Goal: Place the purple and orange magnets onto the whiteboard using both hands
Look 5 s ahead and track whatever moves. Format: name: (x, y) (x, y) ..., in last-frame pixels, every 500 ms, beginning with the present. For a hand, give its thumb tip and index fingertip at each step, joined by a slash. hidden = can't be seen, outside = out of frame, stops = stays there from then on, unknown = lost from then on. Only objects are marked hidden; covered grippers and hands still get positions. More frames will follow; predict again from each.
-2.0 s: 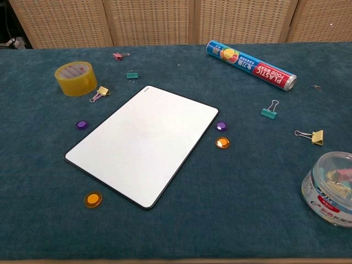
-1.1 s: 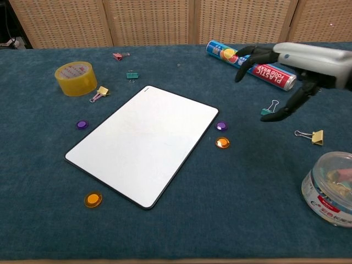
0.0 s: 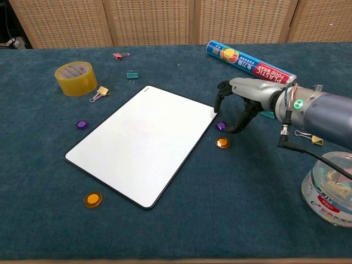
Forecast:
purple round magnet: (221, 126) (221, 126) (221, 126) (222, 126) (222, 126) (218, 123) (201, 117) (179, 123) (173, 129) stops
right hand: (224, 129)/(216, 112) (222, 130)/(216, 115) (220, 132)/(215, 119) (220, 132)/(216, 121) (219, 131)/(216, 122) (216, 128)/(213, 120) (198, 123)/(195, 114) (177, 129)/(172, 120) (174, 134)/(167, 119) (194, 134)/(184, 114) (219, 143)/(210, 126)

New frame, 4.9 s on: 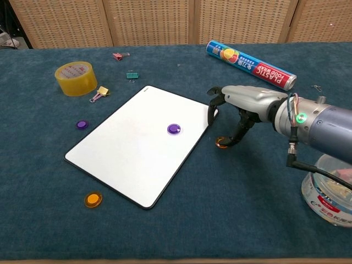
orange round magnet: (222, 142) (222, 142) (222, 142) (222, 142) (222, 142) (216, 140) (180, 141) (152, 148) (147, 155) (148, 159) (149, 160)
right hand: (219, 142)/(210, 124) (219, 147)/(211, 131) (222, 150)/(216, 136) (222, 150)/(218, 136) (221, 150)/(219, 137) (214, 147)/(213, 135) (178, 149)/(176, 136) (151, 157)/(150, 142) (146, 162)/(143, 148) (147, 155)/(143, 144) (194, 120)/(187, 107)

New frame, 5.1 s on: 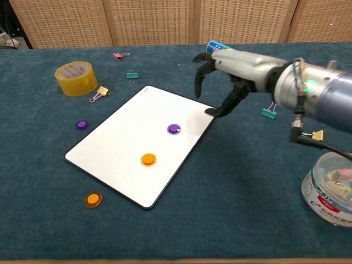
left hand: outside outside outside (34, 125)/(60, 75) (70, 133)/(88, 106) (76, 129)/(88, 112) (78, 129)/(89, 115) (80, 130)/(89, 117) (80, 131)/(88, 119) (80, 131)/(87, 121) (78, 129)/(84, 120)
right hand: (206, 111)/(197, 97) (336, 90)/(315, 31) outside outside outside outside outside outside outside outside outside

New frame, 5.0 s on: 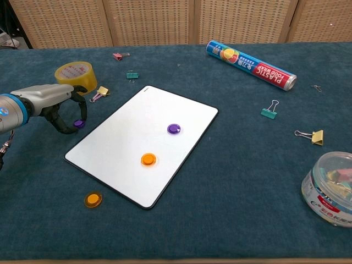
purple round magnet: (79, 124) (92, 108) (128, 107) (150, 117) stops
left hand: (78, 129)/(84, 120) (91, 113)/(98, 104) (127, 112)/(134, 102) (149, 122)/(156, 112) (148, 122)/(156, 111) (141, 120)/(153, 99) (102, 126)/(123, 102) (60, 177)/(93, 151) (60, 202)/(95, 177) (71, 208)/(103, 186) (76, 210)/(103, 193)

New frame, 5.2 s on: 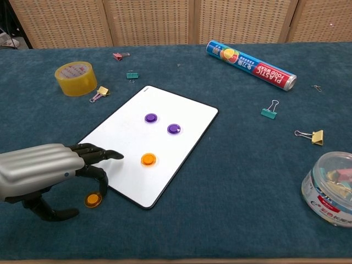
orange round magnet: (93, 199) (93, 199) (93, 200) (93, 199) (91, 197) (89, 193) (92, 173) (98, 153) (109, 143) (119, 143) (123, 144)
left hand: (78, 211)/(103, 195) (84, 212)/(108, 196) (89, 212)/(109, 197) (90, 209)/(107, 198) (88, 208)/(102, 198) (86, 204)/(99, 193) (90, 183)/(102, 173) (97, 161)/(107, 152) (108, 149)/(116, 142) (117, 149)/(129, 137) (119, 148)/(145, 116)

